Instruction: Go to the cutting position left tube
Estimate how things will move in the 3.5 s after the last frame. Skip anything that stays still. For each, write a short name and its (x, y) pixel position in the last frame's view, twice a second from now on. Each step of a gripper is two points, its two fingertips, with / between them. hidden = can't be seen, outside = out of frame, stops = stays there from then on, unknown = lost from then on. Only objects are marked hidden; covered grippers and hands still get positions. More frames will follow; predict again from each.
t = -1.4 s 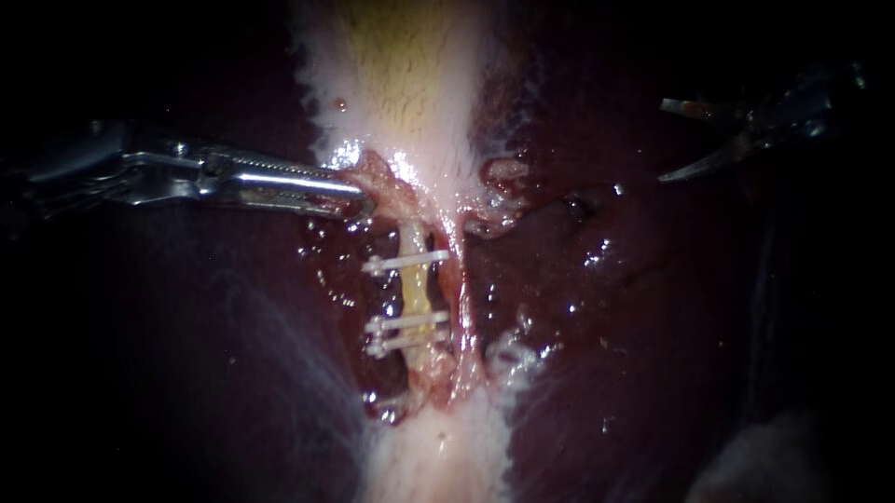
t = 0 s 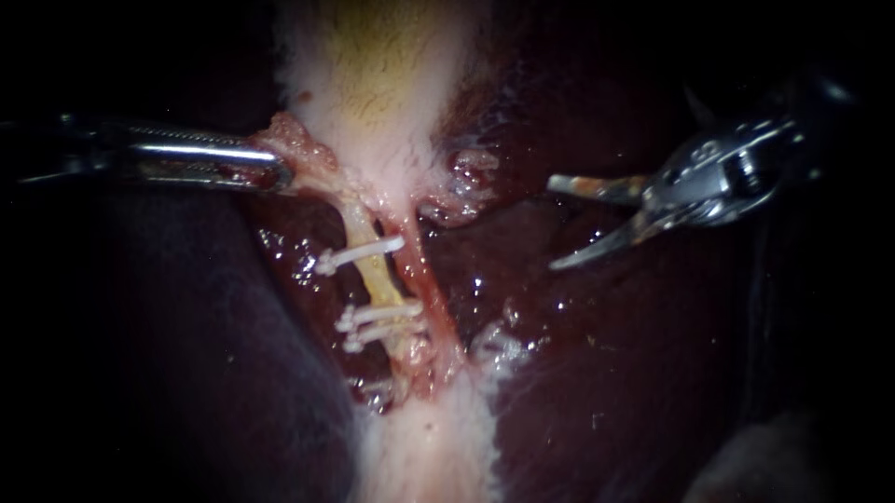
yellowish tube with white clips: (378, 285) (378, 285) (378, 285) (378, 285) (376, 284) (375, 285) (359, 292) (343, 291)
right gripper: (548, 182)/(550, 265) (436, 246)/(429, 328) (407, 258)/(404, 335) (397, 260)/(393, 335) (383, 257)/(368, 332) (372, 260)/(350, 333) (329, 289)/(337, 356) (282, 291)/(287, 354)

